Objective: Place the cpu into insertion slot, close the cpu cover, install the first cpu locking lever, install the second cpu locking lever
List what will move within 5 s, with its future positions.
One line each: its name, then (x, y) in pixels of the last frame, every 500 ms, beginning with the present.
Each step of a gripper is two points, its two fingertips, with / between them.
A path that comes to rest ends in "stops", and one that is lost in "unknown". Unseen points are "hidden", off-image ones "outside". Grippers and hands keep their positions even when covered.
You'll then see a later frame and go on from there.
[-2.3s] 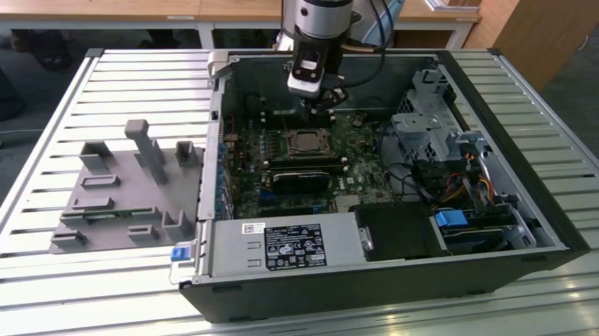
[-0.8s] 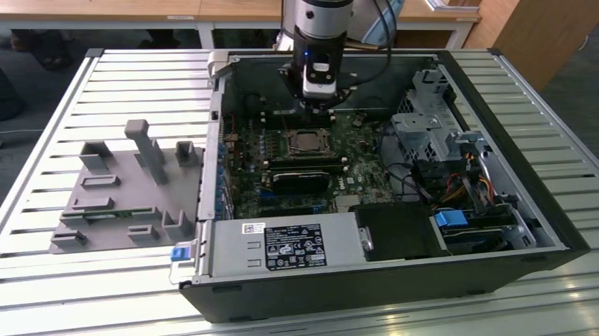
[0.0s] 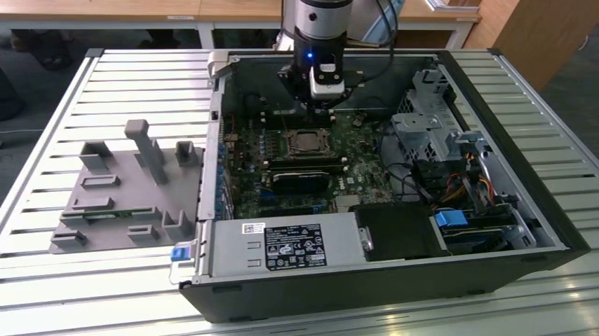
gripper: (312, 121)/(312, 121) (312, 122)/(311, 122) (311, 122)/(311, 122) (311, 122)/(311, 122) (311, 123)/(310, 123) (310, 123)/(310, 123) (308, 123)/(308, 123) (299, 124)/(298, 124) (292, 124)/(292, 124) (287, 124)/(286, 124) (284, 124)/(283, 124)

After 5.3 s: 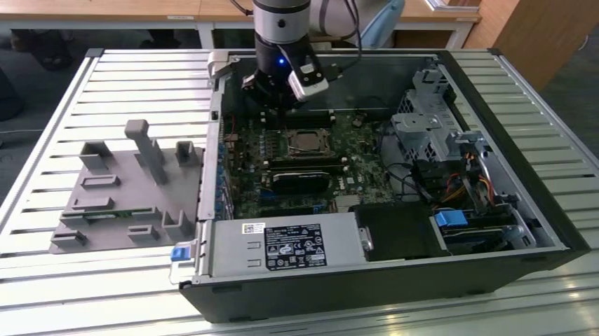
metal CPU locking lever: (283, 118) (283, 118) (283, 118) (283, 118) (283, 118) (283, 118) (283, 118) (283, 118) (286, 118) (290, 119) (295, 119)
gripper: (282, 124)/(281, 124) (280, 123)/(280, 123) (278, 122)/(278, 122) (276, 120)/(276, 120) (275, 118)/(274, 118) (274, 116)/(274, 116) (274, 115)/(274, 115) (275, 114)/(275, 114) (278, 114)/(278, 114) (283, 113)/(283, 113) (289, 113)/(289, 113)

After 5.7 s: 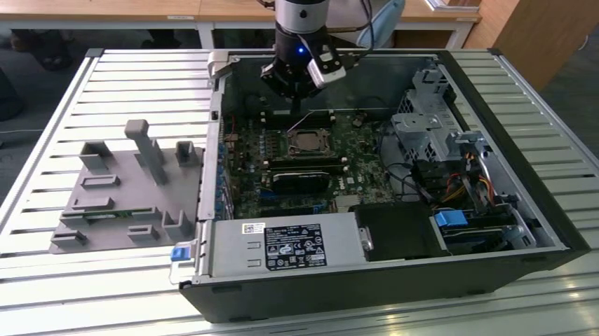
gripper: (296, 112)/(296, 112) (296, 110)/(296, 110) (296, 111)/(296, 111) (297, 112)/(297, 112) (299, 112)/(299, 112) (301, 113)/(301, 113) (303, 114)/(303, 114) (304, 114)/(304, 114) (305, 115)/(305, 115) (307, 116)/(306, 116) (310, 117)/(309, 117)

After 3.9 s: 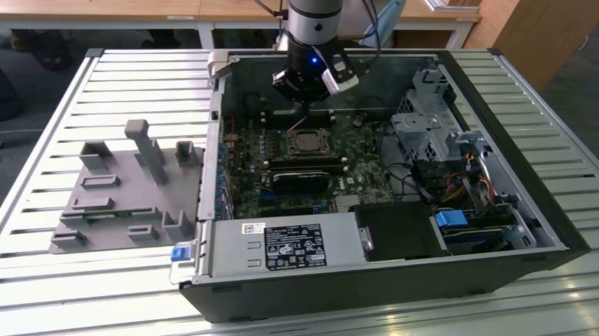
gripper: (305, 115)/(304, 115) (306, 116)/(306, 116) (309, 117)/(309, 117) (312, 118)/(311, 118) (313, 119)/(313, 119) stops

